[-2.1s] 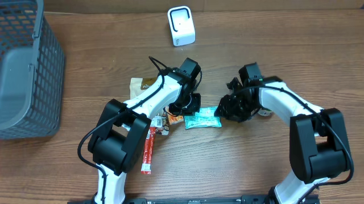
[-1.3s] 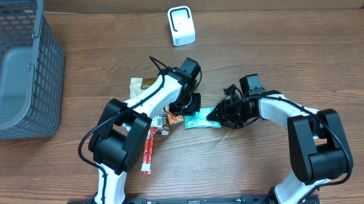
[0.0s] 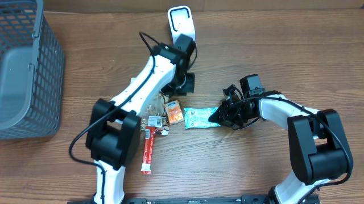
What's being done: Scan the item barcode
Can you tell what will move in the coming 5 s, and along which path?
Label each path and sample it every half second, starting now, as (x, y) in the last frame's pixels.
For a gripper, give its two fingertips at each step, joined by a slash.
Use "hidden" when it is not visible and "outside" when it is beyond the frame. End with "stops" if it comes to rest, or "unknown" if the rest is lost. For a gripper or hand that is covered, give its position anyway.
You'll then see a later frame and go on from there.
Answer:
teal wipes packet: (202, 118) (202, 118) (202, 118) (202, 118) (211, 79) (212, 53) (210, 11) hidden hidden (189, 7) (185, 8)
robot's left gripper: (184, 94)/(184, 94) (116, 76)/(118, 75) (87, 82)/(115, 71) stops
robot's right gripper: (210, 121)/(212, 121) (211, 121)/(211, 121) (211, 121)/(211, 121) (211, 121)/(211, 121) (220, 83)/(220, 83) (221, 56)/(222, 56) (226, 16)/(227, 15) outside (197, 4)/(197, 4) (192, 10)/(192, 9) (191, 11)/(191, 10)

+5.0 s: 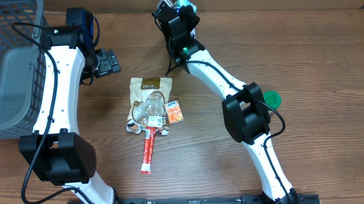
teal wipes packet: (185, 8) (188, 23) (184, 22) (219, 65) (231, 87) (228, 94) (229, 99) (239, 100) (248, 101) stops
robot's right gripper: (191, 11)/(191, 10) (190, 30)/(190, 30) (191, 25)/(192, 24) (224, 67)/(224, 66) (235, 93)/(243, 90) (210, 77)/(220, 79) (211, 97)/(222, 98) (229, 98)/(238, 99) (189, 95)/(201, 95) (173, 101)/(188, 99) (173, 101)/(184, 99)

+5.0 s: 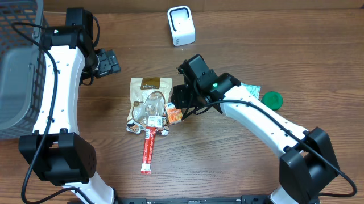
small orange packet: (174, 112) (174, 112) (174, 112) (186, 107) (198, 102) (215, 104) (219, 105) (219, 106) (217, 104) (213, 99) (208, 94)
robot's right gripper: (173, 101)/(184, 99) (173, 108)/(181, 106) (174, 111)/(182, 110) (177, 114)/(178, 114) (198, 104)/(198, 104) (224, 108)/(224, 108) (224, 108)/(224, 108) (224, 109)/(224, 109) (224, 109)/(224, 109) (224, 105)/(224, 105) (220, 87)/(220, 87)

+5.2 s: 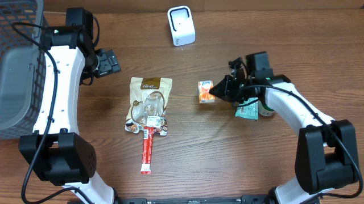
small orange packet: (206, 92) (210, 55) (214, 19) hidden hidden hidden hidden (224, 80) (229, 104) (230, 110) (230, 110)
robot's right gripper: (212, 92)/(212, 92) (214, 54)/(214, 54) (222, 33)/(222, 33) (198, 11)/(198, 11) (185, 22)/(185, 22) (185, 20)/(185, 19) (190, 26)/(190, 25) (224, 63)/(224, 63) (231, 105)/(237, 104) (203, 103)/(214, 104) (172, 123)/(183, 122)

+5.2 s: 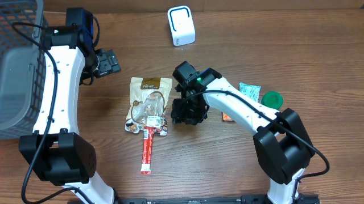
red stick sachet: (147, 150) (147, 150) (147, 150) (147, 150) (148, 151) (148, 151) (148, 152) (153, 146) (164, 130) (181, 108) (180, 106)
robot's right gripper: (174, 123)/(185, 123) (175, 122)/(186, 122) (158, 133)/(169, 132) (145, 146)/(152, 145) (146, 148)/(151, 147) (146, 151)/(157, 149) (145, 152)/(156, 151) (155, 153)/(155, 153) (167, 119)/(167, 119) (181, 106)/(181, 106) (181, 107)/(181, 107)

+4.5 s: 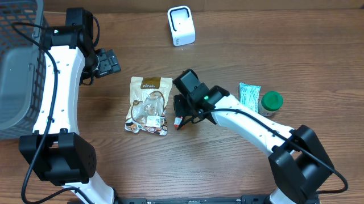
red stick sachet: (181, 108) (180, 106) (181, 107) (181, 107) (182, 107) (181, 108) (178, 108) (160, 113) (152, 103) (151, 109) (152, 110)
robot's right gripper: (181, 106)/(181, 106) (181, 107)/(181, 107) (183, 108)/(183, 108) (183, 108)/(183, 108) (184, 109)/(184, 109) (184, 110)/(184, 110) (181, 110)/(181, 110) (159, 113)/(159, 113) (153, 104)/(153, 104) (154, 106)/(155, 106) (151, 105)/(159, 104)

